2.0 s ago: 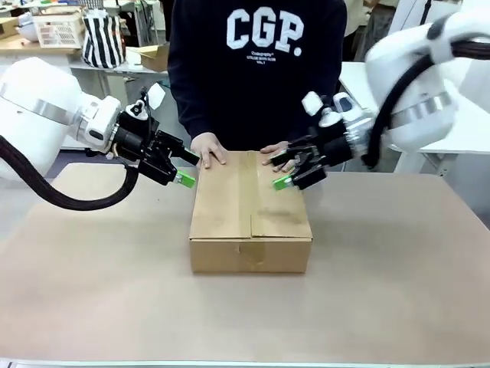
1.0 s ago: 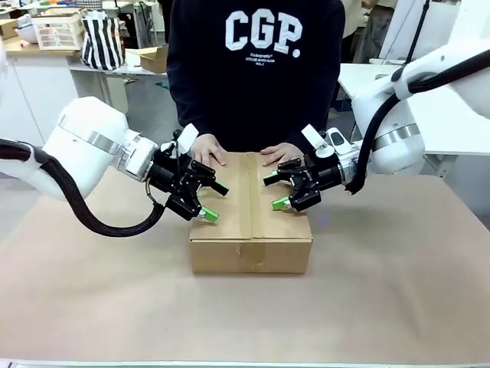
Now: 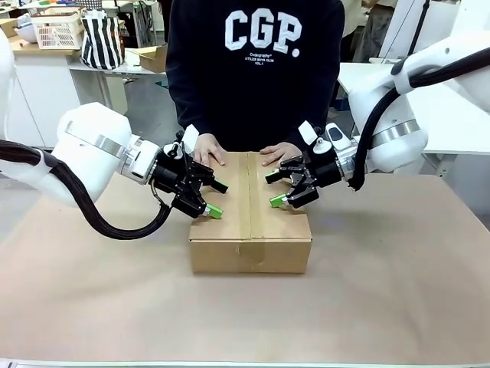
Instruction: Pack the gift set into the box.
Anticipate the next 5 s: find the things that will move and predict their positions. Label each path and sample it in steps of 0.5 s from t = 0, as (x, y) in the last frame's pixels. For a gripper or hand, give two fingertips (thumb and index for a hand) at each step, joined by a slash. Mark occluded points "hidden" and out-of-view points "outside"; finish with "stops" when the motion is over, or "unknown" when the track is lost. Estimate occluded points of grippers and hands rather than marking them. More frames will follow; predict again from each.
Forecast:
brown packing tape roll: hidden hidden hidden hidden hidden hidden (343, 82) (295, 92) (275, 106) (270, 110) (266, 112)
hand on the left: (226, 154)/(224, 164) (226, 154)/(224, 164) (258, 124)/(260, 130) outside outside (286, 157)/(281, 169) (309, 108)/(315, 121) (283, 81)/(284, 89) (277, 82)/(278, 89) (270, 84)/(270, 88) (259, 85)/(259, 85)
hand on the right: (260, 152)/(263, 164) (260, 152)/(263, 164) (272, 140)/(283, 147) (297, 124)/(302, 129) (357, 81)/(368, 80) (377, 70)/(388, 68) (334, 74)/(349, 68) (289, 68)/(300, 80) (281, 82)/(285, 98) (275, 86)/(279, 103) (267, 87)/(272, 103)

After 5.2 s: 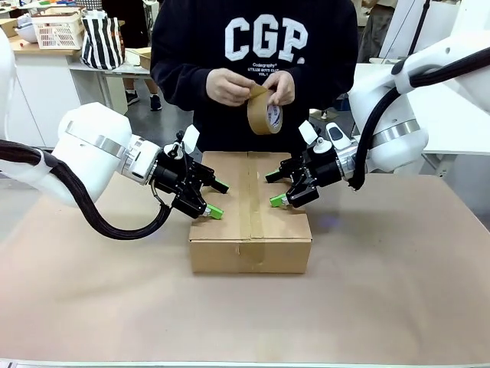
brown packing tape roll: (265, 113) (254, 118) (261, 120) (261, 123) (253, 132) (253, 147) (254, 155) stops
hand on the left: (255, 86)/(254, 84) (261, 100)/(263, 101) (269, 102)/(273, 103) (265, 109)/(269, 112) (255, 161)/(261, 168) (257, 238)/(267, 246) (259, 258)/(267, 267) (261, 258)/(268, 266) (261, 259)/(267, 267) (263, 258)/(264, 265) (268, 257)/(260, 257)
hand on the right: (263, 87)/(269, 103) (257, 92)/(266, 120) (264, 91)/(274, 117) (264, 96)/(273, 119) (253, 115)/(264, 133) (248, 136)/(263, 152) (251, 150)/(264, 163) stops

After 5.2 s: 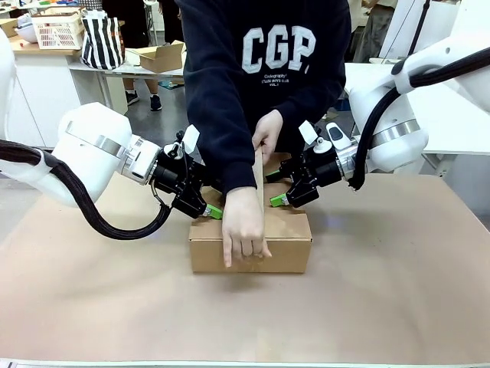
brown packing tape roll: (253, 155) (253, 152) (253, 147) (251, 139) (250, 130) (249, 129) (248, 132) hidden hidden hidden hidden
hand on the left: (270, 256)/(258, 255) (273, 232)/(260, 261) (270, 216)/(260, 240) (268, 205)/(259, 226) (266, 194)/(258, 212) (263, 179)/(256, 197) (261, 169)/(255, 186) (260, 164)/(255, 178) (258, 159)/(254, 170) (257, 154)/(253, 163) outside
hand on the right: (252, 149)/(263, 163) (251, 146)/(265, 158) (251, 140)/(264, 151) (250, 131)/(262, 143) (249, 123)/(260, 136) (248, 123)/(258, 135) (247, 130)/(256, 139) (257, 138)/(265, 146) (275, 145)/(282, 154) (293, 153)/(299, 162) outside

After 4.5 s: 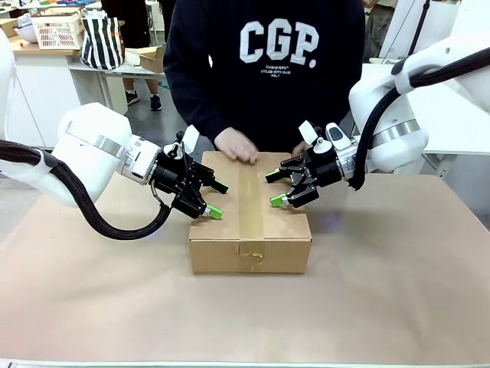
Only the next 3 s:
hand on the left: (257, 154)/(253, 163) outside outside outside outside outside (198, 166)/(193, 176)
hand on the right: (293, 153)/(299, 162) outside outside outside outside outside (309, 169)/(315, 179)
robot's left gripper: (222, 216)/(228, 191) (222, 216)/(228, 191) (222, 216)/(228, 191) (222, 216)/(228, 191) (218, 163)/(231, 160) (194, 148)/(206, 178) (112, 111)/(139, 147)
robot's right gripper: (266, 182)/(271, 203) (266, 182)/(271, 202) (266, 182)/(271, 202) (266, 182)/(271, 202) (278, 178)/(286, 181) (327, 183)/(338, 159) (392, 193)/(409, 166)

